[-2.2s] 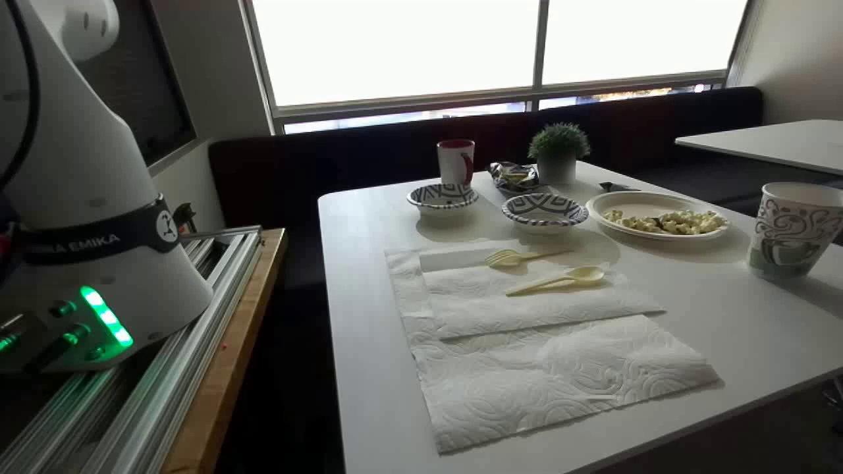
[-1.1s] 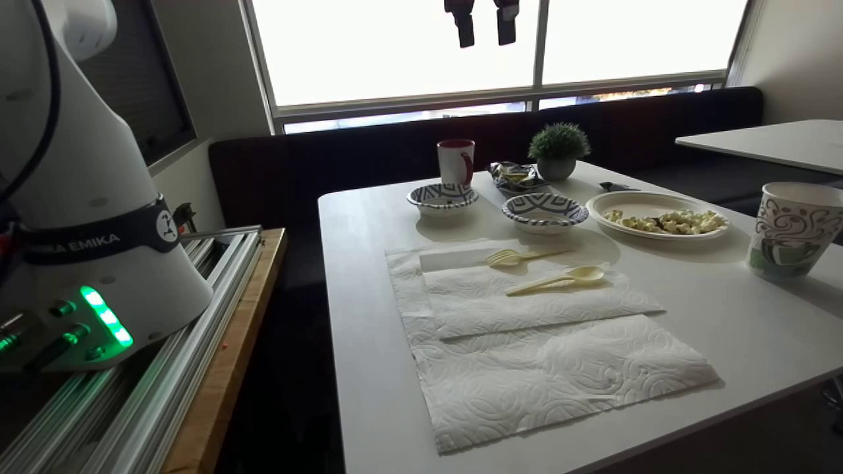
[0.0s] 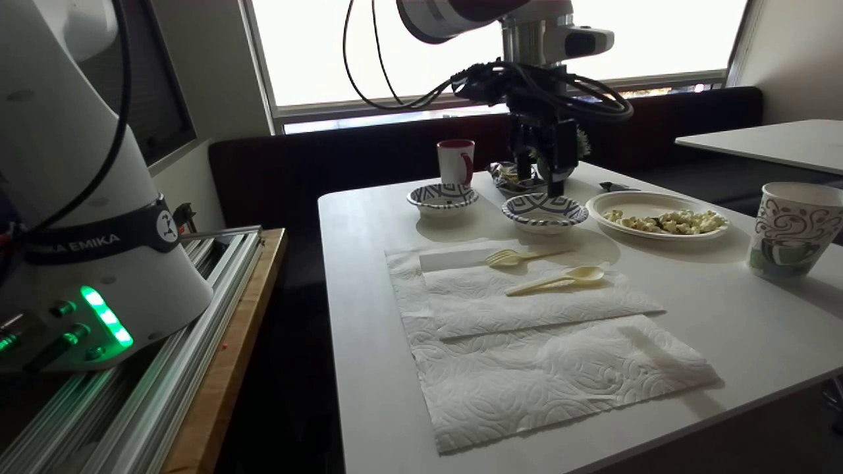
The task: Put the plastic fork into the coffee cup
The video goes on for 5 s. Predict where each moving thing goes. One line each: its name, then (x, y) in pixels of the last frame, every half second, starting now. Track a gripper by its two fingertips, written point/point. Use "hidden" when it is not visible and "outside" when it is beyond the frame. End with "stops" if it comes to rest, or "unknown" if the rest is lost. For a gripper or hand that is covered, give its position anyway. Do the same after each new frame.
gripper: (555, 194)/(526, 179) (574, 214)/(545, 198) (561, 239)/(532, 221) (547, 246)/(531, 237) (540, 248)/(523, 238) (534, 256)/(520, 246) stops

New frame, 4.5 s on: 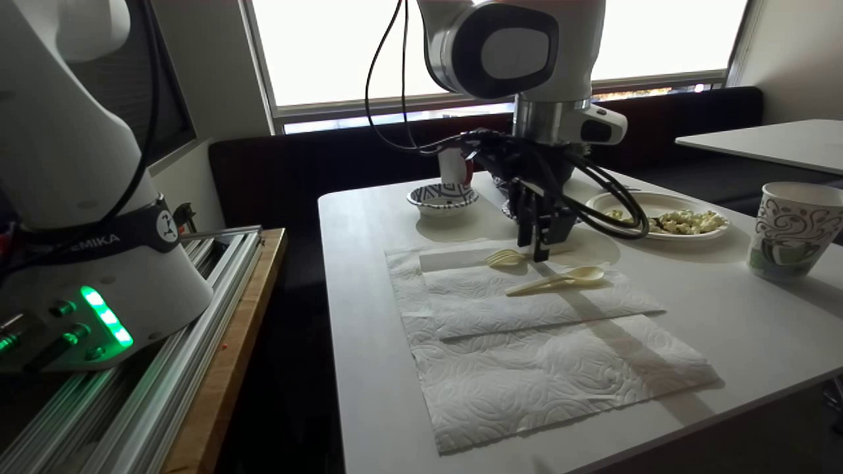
cream plastic fork: (524, 257) (524, 257) (524, 257) (524, 257) (525, 257) (550, 239) (594, 202) (642, 161) (702, 145) (762, 130) (822, 116)
gripper: (541, 260)/(525, 246) (538, 258)/(524, 245) (536, 260)/(524, 248) (533, 259)/(523, 251) (530, 257)/(526, 254) (550, 249)/(546, 245) (606, 193)/(603, 190) (644, 165)/(640, 162) (686, 141)/(681, 137) (781, 111)/(775, 107) (841, 102)/(835, 99)

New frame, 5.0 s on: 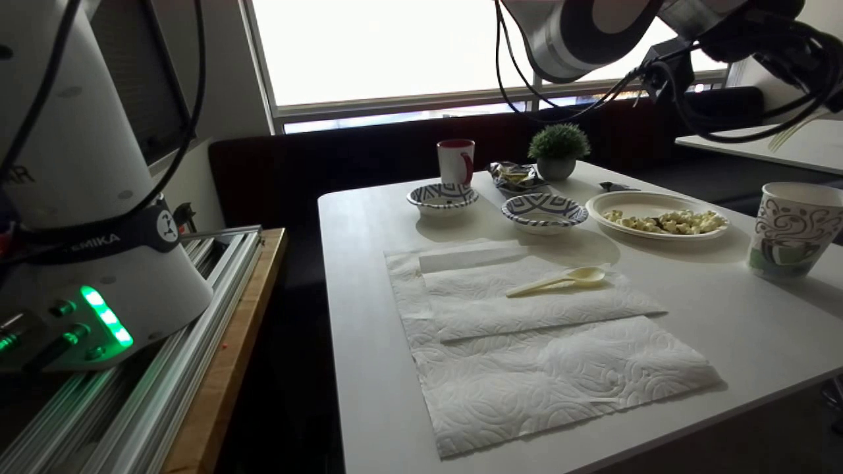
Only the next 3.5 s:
cream plastic fork: (822, 116) (827, 136) (832, 155) (836, 174) hidden hidden hidden (803, 224)
gripper: (841, 102)/(835, 99) outside outside outside outside/(842, 173) outside outside outside

